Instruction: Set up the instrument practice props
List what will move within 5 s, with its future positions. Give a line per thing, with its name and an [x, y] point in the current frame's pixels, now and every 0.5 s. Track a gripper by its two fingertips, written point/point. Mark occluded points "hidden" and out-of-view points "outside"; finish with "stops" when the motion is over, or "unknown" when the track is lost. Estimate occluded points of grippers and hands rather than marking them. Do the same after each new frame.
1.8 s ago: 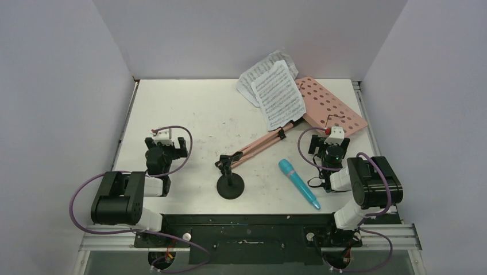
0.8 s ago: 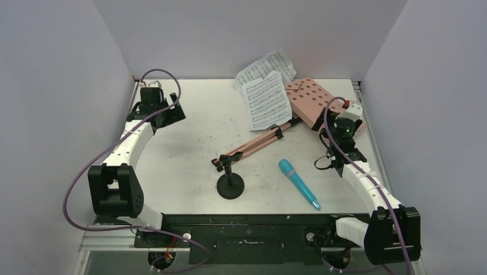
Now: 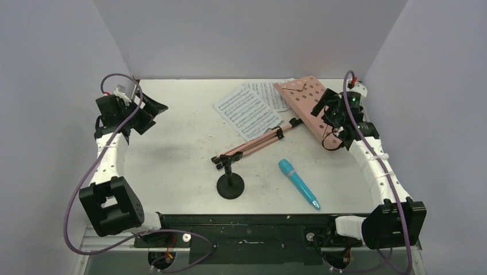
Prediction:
pink perforated music stand: [299, 121] [299, 121] [299, 121] [299, 121] [299, 121] [299, 121] [294, 121] [279, 123] [272, 123] stops
sheet music page: [247, 112] [247, 112] [247, 112] [247, 112] [247, 112] [247, 112] [245, 111] [238, 110] stops
robot's left gripper: [155, 121]/[167, 107] [128, 135]/[148, 121] [154, 148]/[172, 135] [213, 134]/[233, 132] [234, 139]/[253, 144] [237, 148]/[253, 155] [234, 151]/[244, 157] [217, 160]/[227, 164] [209, 159]/[227, 166] [210, 150]/[231, 155] [216, 152]/[235, 157]
robot's right gripper: [315, 109]/[335, 119] [315, 117]/[335, 127] [313, 129]/[333, 140] [312, 131]/[331, 143] [310, 132]/[329, 144] [309, 132]/[328, 144] [307, 132]/[325, 144] [305, 131]/[321, 144] [302, 129]/[318, 142] [303, 126]/[316, 141] [312, 135]/[322, 151]

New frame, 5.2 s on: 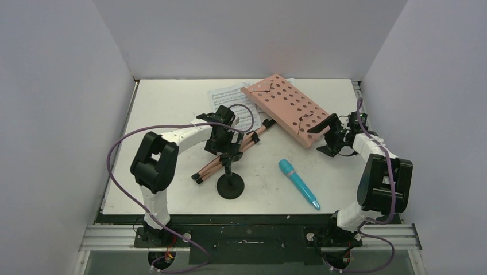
pink perforated music stand: [273, 123] [273, 123] [274, 122] [274, 120] [274, 119] [274, 113] [275, 107] [277, 100] [276, 83] [275, 65] [275, 56]
robot's left gripper: [217, 154]/[236, 159] [219, 155]/[239, 159] [219, 155]/[238, 159] [218, 156]/[237, 160] [217, 157]/[237, 160] [222, 139]/[242, 142] [220, 120]/[239, 120] [221, 123]/[237, 128] [225, 119]/[240, 126] [235, 122]/[250, 128] [234, 124]/[249, 129]
robot's right gripper: [309, 131]/[318, 148] [306, 128]/[309, 141] [306, 128]/[307, 135] [301, 119]/[301, 125] [299, 117]/[299, 118] [297, 105]/[297, 106] [299, 93]/[299, 95] [300, 84]/[300, 85] [297, 71]/[297, 73] [292, 58]/[292, 60] [292, 51]/[292, 53]

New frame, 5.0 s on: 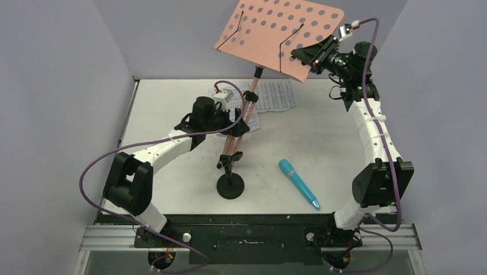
pink perforated music stand: [275, 55] [272, 53] [271, 51] [270, 50] [265, 44] [260, 43] [275, 47] [268, 50] [260, 59] [267, 70] [268, 73]
robot's left gripper: [234, 124]/[249, 129] [233, 123]/[248, 126] [239, 124]/[246, 127] [238, 121]/[245, 124] [236, 117]/[243, 121] [237, 113]/[244, 118] [241, 108]/[247, 115] [244, 113]/[250, 120] [246, 116]/[251, 124] [249, 120]/[254, 129] [250, 122]/[254, 130]
robot's right gripper: [292, 51]/[292, 53] [290, 50]/[291, 52] [289, 51]/[289, 52] [289, 49]/[290, 50] [290, 45]/[290, 46] [288, 50]/[287, 51] [298, 60]/[299, 60] [298, 62]/[298, 62] [293, 71]/[293, 70] [297, 73]/[304, 61] [299, 77]/[317, 53]

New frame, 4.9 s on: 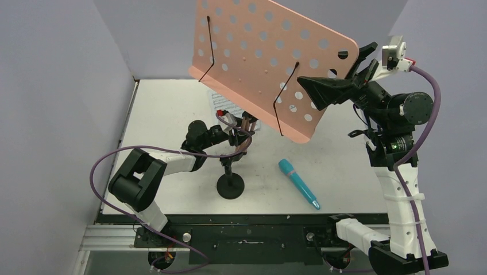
pink perforated music stand: [268, 73] [268, 71] [268, 71] [267, 71] [265, 72] [263, 73] [259, 72] [254, 72] [252, 72] [249, 71] [248, 72]
robot's left gripper: [250, 122]/[254, 130] [250, 122]/[255, 130] [250, 121]/[254, 129] [249, 121]/[254, 129] [249, 122]/[254, 130] [249, 123]/[253, 131] [248, 122]/[252, 130] [248, 122]/[252, 130] [248, 123]/[253, 131] [234, 102]/[246, 123] [214, 107]/[230, 127]
robot's right gripper: [299, 76]/[316, 53] [303, 101]/[323, 75] [296, 134]/[314, 114] [293, 148]/[309, 126] [285, 157]/[298, 140] [270, 137]/[281, 122] [253, 113]/[262, 92] [236, 108]/[241, 91] [235, 102]/[236, 97] stops

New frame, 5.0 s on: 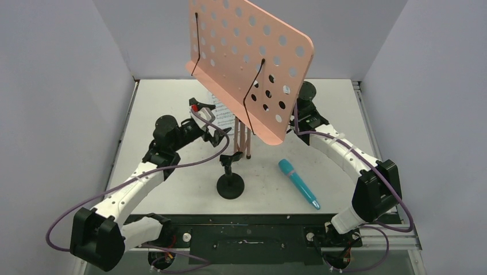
pink perforated music stand: [248, 72] [248, 73] [242, 77] [241, 78] [241, 78] [240, 78] [239, 73] [238, 69] stops
robot's left gripper: [216, 106]/[231, 127] [204, 125]/[222, 138] [196, 133]/[215, 139] [213, 130]/[227, 140] [233, 124]/[241, 133] [236, 124]/[238, 126] [235, 125]/[237, 128] [231, 122]/[233, 124] [228, 120]/[230, 123] stops
robot's right gripper: [234, 100]/[236, 95] [234, 102]/[236, 97] [230, 107]/[231, 101] [229, 108]/[230, 102] [229, 107]/[230, 102] [229, 107]/[230, 102] [228, 107]/[230, 102] [226, 102]/[227, 97] [224, 100]/[225, 95] stops

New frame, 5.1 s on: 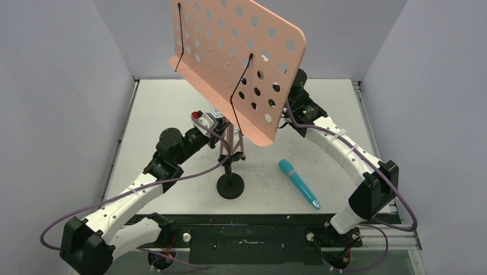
pink perforated music stand: [235, 68] [237, 65] [238, 63] [231, 65] [229, 65] [228, 59] [221, 49] [215, 46] stops
robot's left gripper: [226, 120]/[228, 122] [225, 127]/[227, 130] [223, 134]/[225, 136] [219, 136]/[221, 137] [217, 133]/[220, 135] [217, 133]/[219, 134] [213, 130]/[216, 131] [211, 125]/[214, 126] [200, 122]/[217, 125] [199, 140]/[214, 144] [204, 153]/[212, 156]
robot's right gripper: [222, 98]/[224, 92] [222, 90]/[223, 84] [221, 87]/[223, 81] [214, 90]/[215, 84] [213, 90]/[213, 83] [212, 85]/[214, 80] [210, 93]/[216, 73] [223, 102]/[233, 83] [233, 112]/[244, 96] [237, 130]/[248, 115] [241, 145]/[246, 138]

